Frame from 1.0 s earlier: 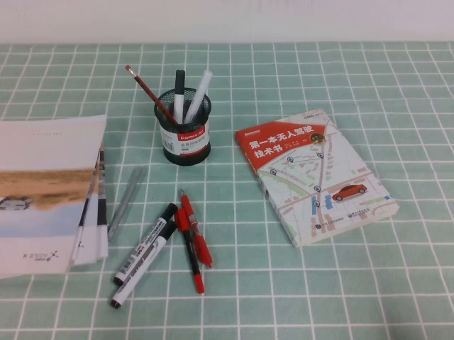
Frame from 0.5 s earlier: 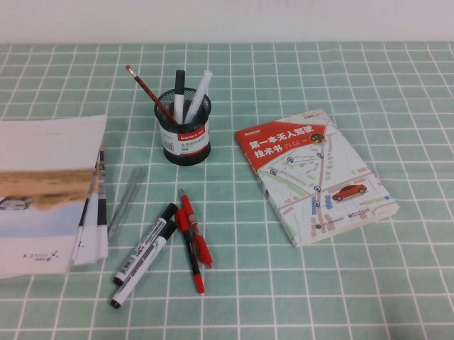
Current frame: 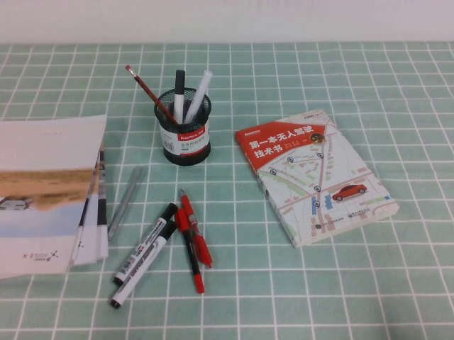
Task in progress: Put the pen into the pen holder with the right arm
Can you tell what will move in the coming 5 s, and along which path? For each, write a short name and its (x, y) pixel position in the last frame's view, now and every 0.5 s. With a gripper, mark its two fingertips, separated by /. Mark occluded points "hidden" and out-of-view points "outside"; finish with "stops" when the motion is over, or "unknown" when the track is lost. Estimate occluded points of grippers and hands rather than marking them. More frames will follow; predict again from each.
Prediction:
red retractable pen: (196, 228) (196, 228) (196, 228) (196, 228) (198, 228) (204, 226) (210, 225) (204, 169) (192, 60) (198, 68) (201, 95)
robot's right gripper: outside outside outside (398, 229)/(398, 229) (248, 221)/(250, 220) (192, 217)/(208, 210) (203, 220)/(209, 217) (199, 163)/(204, 161) (189, 59)/(195, 57) (199, 65)/(205, 64) (193, 81)/(214, 79)

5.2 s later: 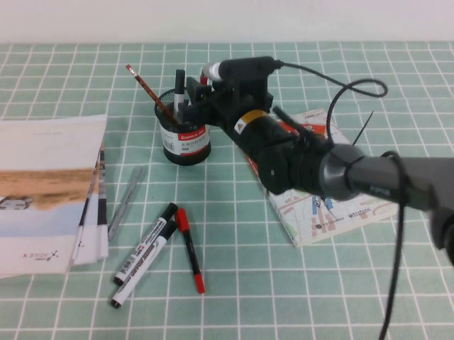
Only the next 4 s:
robot's right gripper: (191, 82)/(213, 80) (192, 78)/(193, 78) (288, 162)/(288, 162) (344, 258)/(344, 258) outside outside outside stops

